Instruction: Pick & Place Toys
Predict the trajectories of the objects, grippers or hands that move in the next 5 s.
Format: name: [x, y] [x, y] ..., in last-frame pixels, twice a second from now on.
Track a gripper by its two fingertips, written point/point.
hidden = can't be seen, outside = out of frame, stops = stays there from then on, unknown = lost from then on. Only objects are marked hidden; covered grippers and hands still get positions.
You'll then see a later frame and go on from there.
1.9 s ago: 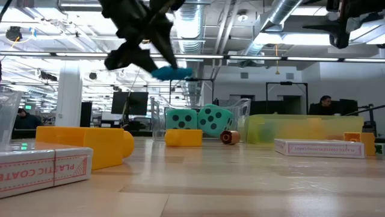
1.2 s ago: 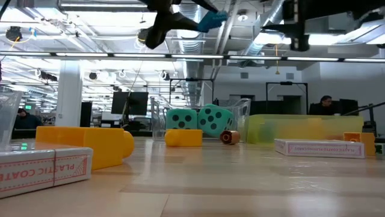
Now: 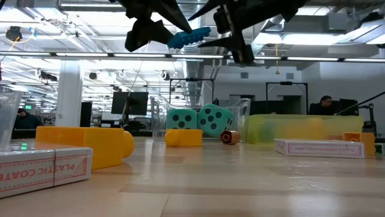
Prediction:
blue toy brick: [189, 38] [189, 38] [193, 43] [233, 76] [281, 77] [291, 89] [287, 107] [285, 112] [285, 112] hidden hidden
robot's left gripper: [183, 45]/[189, 33] [183, 46]/[189, 33] [182, 46]/[189, 34] [154, 61]/[159, 50] [150, 61]/[153, 54] [158, 59]/[161, 52] [159, 57]/[164, 50] stops
robot's right gripper: [190, 23]/[198, 47] [194, 34]/[198, 44] [195, 37]/[197, 41] [231, 75]/[234, 78] [280, 64]/[282, 66] [289, 79]/[292, 80] [281, 100]/[283, 101] [279, 106]/[281, 107] [279, 106]/[281, 107] [276, 98]/[283, 100] [277, 67]/[286, 74]

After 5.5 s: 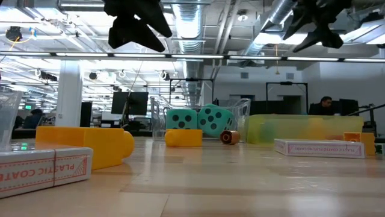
yellow toy block: [183, 138] [183, 138] [183, 138] [183, 138] [181, 138] [174, 139] [162, 139] [161, 139] [174, 104] [212, 13] hidden
brown cylindrical stamp: [230, 137] [230, 137] [230, 137] [232, 138] [237, 138] [248, 138] [260, 139] [272, 139] [279, 139] [276, 139] [269, 139]
robot's left gripper: [164, 51]/[170, 39] [171, 107]/[192, 98] [193, 106]/[194, 110] [198, 114]/[194, 116] [192, 136]/[188, 140] [189, 138]/[183, 142] [175, 151]/[173, 153] [180, 149]/[180, 150] [191, 127]/[193, 124] outside outside
robot's right gripper: [283, 42]/[292, 53] [283, 41]/[292, 52] [285, 40]/[293, 51] [287, 37]/[294, 49] [287, 37]/[294, 49] [287, 37]/[294, 49] [287, 37]/[294, 49] [287, 37]/[294, 49] [287, 37]/[294, 49] [274, 6]/[276, 22] outside

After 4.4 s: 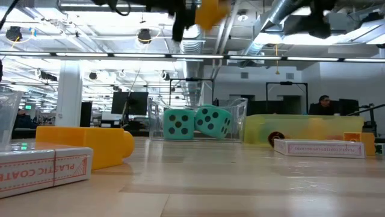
brown cylindrical stamp: [278, 139] [270, 139] [264, 139] stops
robot's left gripper: [225, 21]/[230, 7] outside outside outside outside outside outside outside outside outside outside
robot's right gripper: [280, 20]/[284, 35] outside outside outside outside outside outside outside outside outside outside

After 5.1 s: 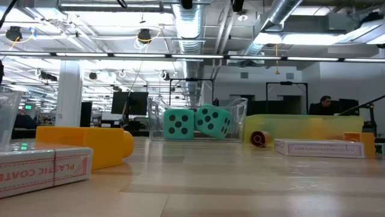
yellow toy block: hidden hidden hidden [242, 33] [292, 60] [323, 85] [321, 108] [321, 112] [316, 112] [315, 118] [316, 126]
robot's right gripper: outside outside outside [236, 46]/[246, 65] [296, 79]/[309, 84] [310, 91]/[325, 92] [306, 114]/[324, 117] [306, 118]/[324, 121] [301, 116]/[321, 120] [298, 115]/[317, 119] [295, 112]/[320, 118]

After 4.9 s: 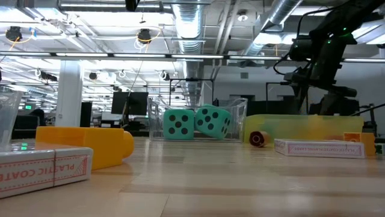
robot's left gripper: outside outside outside outside outside outside outside outside outside [159, 26]/outside [122, 107]/[65, 92]
robot's right gripper: [295, 111]/[318, 118] [294, 100]/[319, 109] [294, 41]/[308, 65] outside/[290, 32] [273, 8]/[280, 40] [257, 8]/[269, 42] outside/[256, 22] outside/[259, 14] outside stops

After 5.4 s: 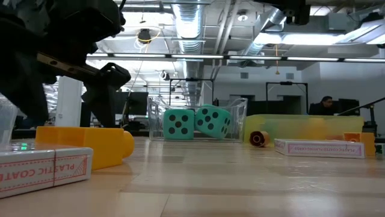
yellow toy block: [85, 147] [85, 147] [93, 146] [107, 136] [142, 87] [182, 28] [191, 18] stops
playing card box: [42, 168] [46, 174] stops
robot's left gripper: [109, 130]/[43, 124] [117, 152]/[46, 157] [117, 158]/[57, 168] [113, 158]/[69, 166] [156, 95]/[140, 96] [183, 38]/[184, 32] [187, 31]/[190, 25] [186, 32]/[190, 25] [186, 32]/[189, 25] [186, 33]/[189, 26] [184, 37]/[189, 24]
robot's right gripper: outside outside/[254, 4] outside/[254, 4] outside/[254, 4] outside/[255, 14] outside/[239, 34] outside/[200, 36] [182, 1]/[191, 43] [184, 6]/[190, 37] [186, 16]/[189, 30] [186, 16]/[189, 31]

